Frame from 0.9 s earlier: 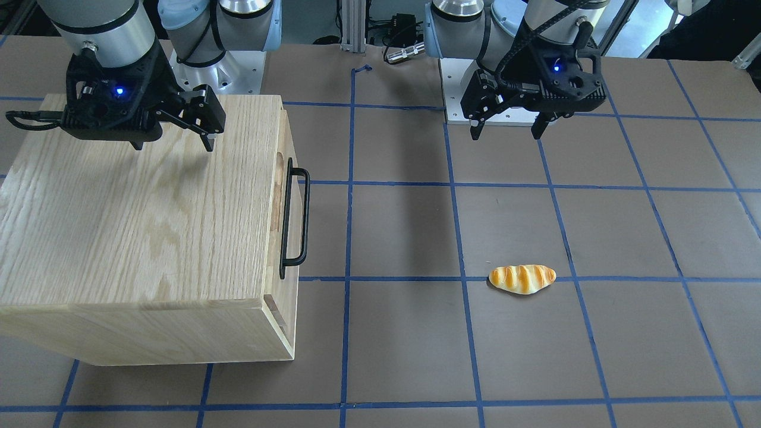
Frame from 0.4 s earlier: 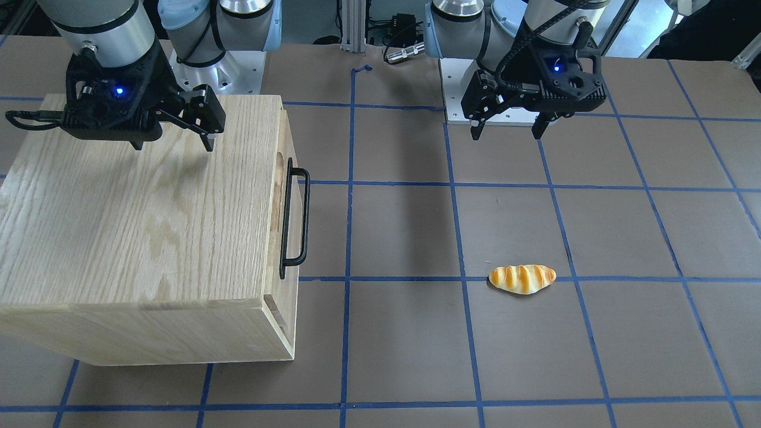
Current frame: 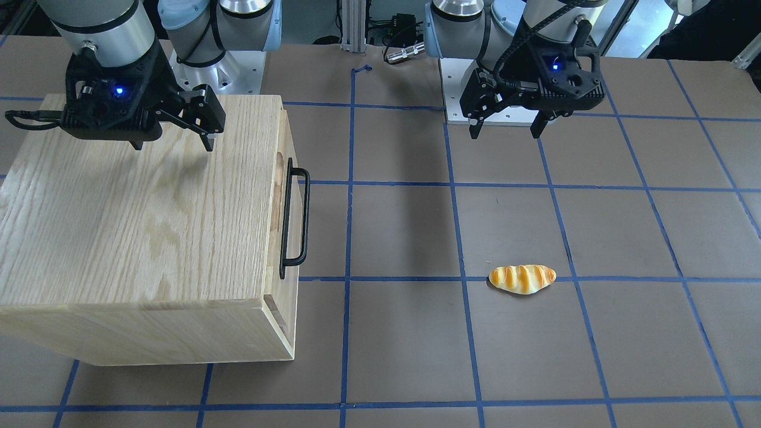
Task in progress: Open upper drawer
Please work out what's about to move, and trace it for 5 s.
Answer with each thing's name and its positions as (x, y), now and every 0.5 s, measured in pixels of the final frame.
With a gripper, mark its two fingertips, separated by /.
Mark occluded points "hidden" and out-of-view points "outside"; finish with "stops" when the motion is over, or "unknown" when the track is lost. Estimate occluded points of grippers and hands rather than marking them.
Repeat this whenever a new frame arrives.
wooden upper drawer with black handle: (204, 219) (204, 219) (204, 219) (204, 219) (204, 219) (204, 219) (205, 219) (207, 219) (241, 219) (284, 219) (321, 219)
robot's left gripper: (531, 135)/(475, 136) (530, 134)/(475, 135) (522, 142)/(467, 141) (484, 172)/(431, 170) (397, 215)/(345, 207) (351, 232)/(299, 219) (344, 240)/(295, 228) (339, 240)/(299, 230) (370, 243)/(333, 237) (416, 245)/(381, 242) (457, 248)/(423, 246)

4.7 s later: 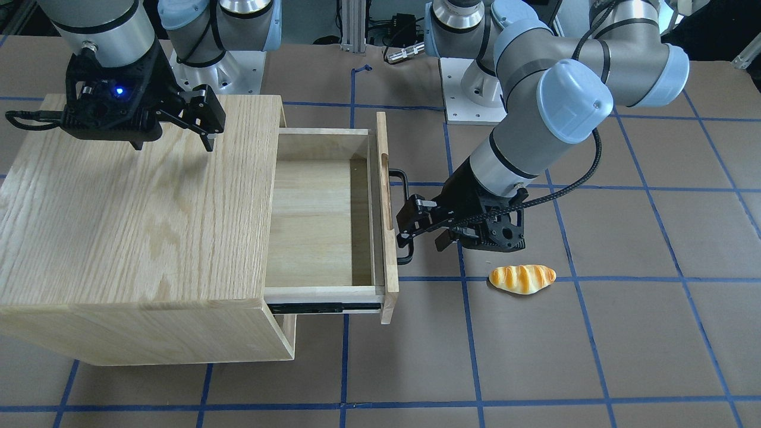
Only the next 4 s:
wooden upper drawer with black handle: (306, 219) (332, 219) (348, 219) stops
robot's left gripper: (434, 246)/(399, 243) (472, 247)/(436, 246) (498, 216)/(453, 216) (542, 165)/(490, 168) (575, 152)/(519, 159) (545, 153)/(491, 154) stops

